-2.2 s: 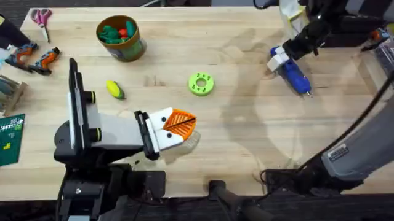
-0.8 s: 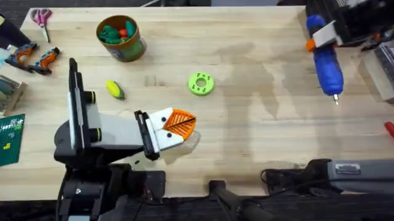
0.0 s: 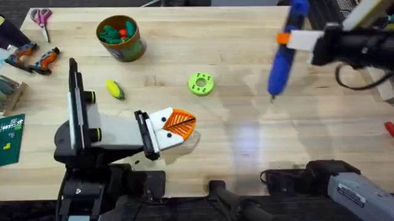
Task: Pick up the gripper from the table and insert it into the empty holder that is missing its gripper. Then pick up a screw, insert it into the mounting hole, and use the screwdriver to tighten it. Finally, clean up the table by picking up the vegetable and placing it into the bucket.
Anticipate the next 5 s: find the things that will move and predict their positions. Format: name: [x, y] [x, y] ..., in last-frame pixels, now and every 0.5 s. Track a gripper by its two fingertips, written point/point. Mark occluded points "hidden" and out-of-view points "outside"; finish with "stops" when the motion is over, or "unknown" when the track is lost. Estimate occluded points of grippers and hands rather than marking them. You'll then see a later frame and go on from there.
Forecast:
blue electric screwdriver: [288, 47] [228, 41] [183, 49] [135, 54] [126, 61] [124, 57] [125, 60] [127, 63] stops
right gripper: [277, 39]/[280, 36] [215, 22]/[221, 14] [167, 35]/[174, 18] [121, 74]/[132, 42] [116, 80]/[124, 47] [114, 76]/[123, 42] [115, 79]/[124, 45] [118, 82]/[126, 48] stops

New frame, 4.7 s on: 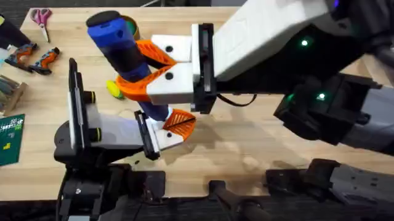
blue electric screwdriver: [127, 64] [127, 64] [131, 34] [210, 21] [238, 33] [244, 41] [241, 42] [239, 43] stops
left gripper: [195, 117]/[196, 120] [195, 117]/[196, 120] [194, 114]/[195, 117] [194, 114]/[195, 117] [194, 114]/[195, 117] [192, 110]/[197, 120] [189, 104]/[199, 126] [186, 98]/[202, 131] [159, 92]/[185, 116] [119, 91]/[159, 98] [110, 90]/[155, 92]
right gripper: [116, 82]/[124, 50] [116, 82]/[124, 50] [106, 42]/[118, 10] [186, 20]/[197, 8] [222, 37]/[228, 26] [230, 52]/[236, 35] [229, 61]/[237, 34] [227, 69]/[239, 33] [253, 69]/[259, 45] [284, 65]/[284, 60] [284, 65]/[284, 60]

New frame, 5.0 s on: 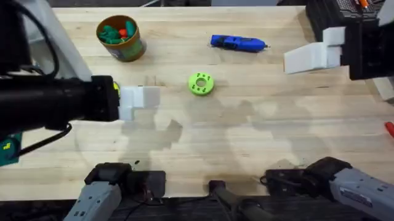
yellow and green toy corn: [115, 90] hidden [115, 90] [116, 89] [116, 88] [117, 87] [125, 83] [130, 49] [120, 6] hidden hidden
left gripper: [110, 90]/[155, 92] [80, 95]/[139, 89] [92, 96]/[132, 80] [100, 96]/[129, 78] [106, 93]/[128, 80] [111, 91]/[126, 82] [120, 86]/[135, 80] [128, 56]/[141, 53] [116, 21]/[130, 18] [109, 17]/[122, 14] [113, 32]/[126, 28]

